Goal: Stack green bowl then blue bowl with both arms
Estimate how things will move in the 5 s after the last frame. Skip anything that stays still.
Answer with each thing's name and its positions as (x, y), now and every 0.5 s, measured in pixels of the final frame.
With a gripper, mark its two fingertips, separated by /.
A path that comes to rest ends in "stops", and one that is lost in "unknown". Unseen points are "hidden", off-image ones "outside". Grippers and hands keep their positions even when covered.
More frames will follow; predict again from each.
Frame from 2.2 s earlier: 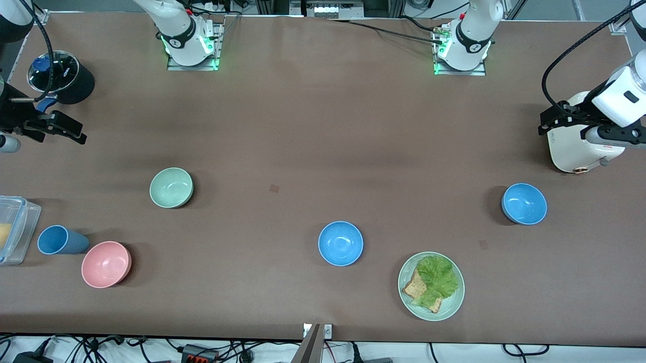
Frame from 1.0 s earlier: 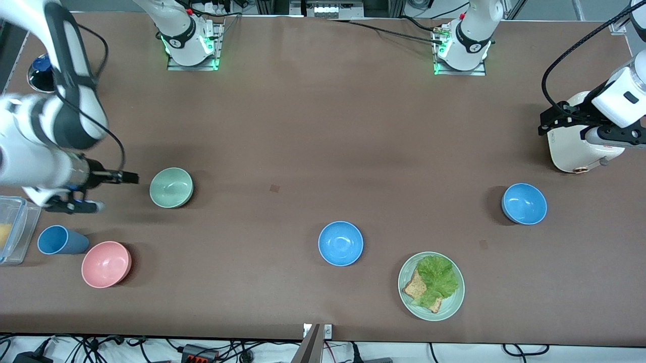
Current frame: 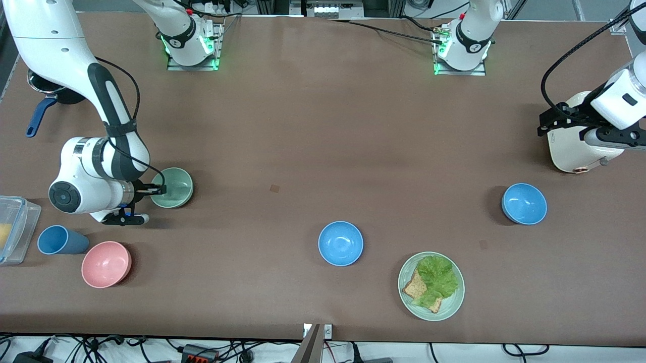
green bowl: (172, 188) (191, 186) (230, 180) (290, 168) (322, 164) (328, 162) stops
robot's left gripper: (540, 133)/(578, 137) (540, 133)/(578, 137) (540, 133)/(579, 137) (541, 134)/(579, 138) (547, 157)/(579, 156) (539, 179)/(568, 181) (531, 189)/(558, 192) (531, 197)/(555, 201) (534, 202)/(554, 207) (537, 205)/(551, 210) (538, 207)/(544, 209)
robot's right gripper: (147, 188)/(164, 188) (159, 188)/(160, 188) (208, 187)/(210, 187) (273, 169)/(274, 169) (305, 165)/(306, 165) (306, 165)/(315, 165) (242, 179)/(273, 183) (168, 187)/(201, 196) (121, 195)/(156, 203) (54, 194)/(90, 197) (33, 178)/(72, 180)

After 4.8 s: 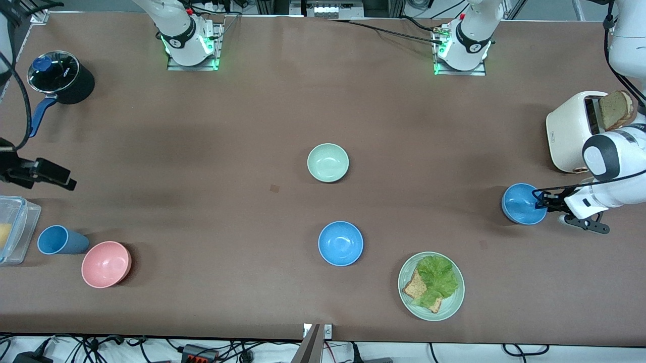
blue bowl: (524, 204) (522, 203) (513, 198) (469, 186) (392, 170) (349, 161) (335, 158) (330, 160) stops
robot's left gripper: (537, 206)/(548, 209) (538, 208)/(539, 208) (530, 206)/(531, 206) (501, 190)/(502, 191) (414, 168)/(415, 168) (355, 156)/(356, 156) (342, 150)/(343, 150) (349, 156)/(350, 155) (347, 155)/(348, 155) (352, 163)/(366, 156) (392, 180)/(417, 173)
robot's right gripper: (35, 185)/(73, 186) (34, 173)/(73, 175) (43, 153)/(80, 155) (48, 143)/(86, 144) stops

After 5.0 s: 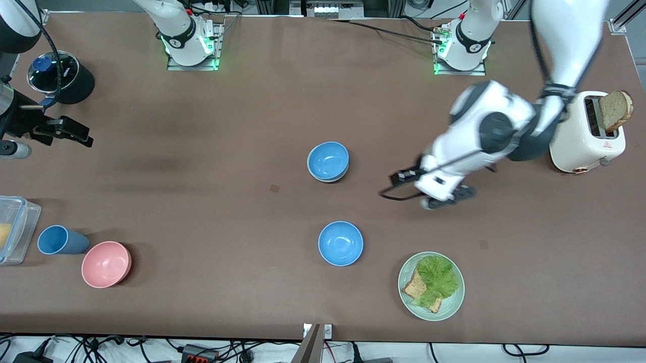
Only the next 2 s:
robot's left gripper: (396, 181)/(421, 175) (457, 192)/(487, 192) (516, 196)/(548, 201) (553, 161)/(591, 162) (556, 150)/(595, 152)

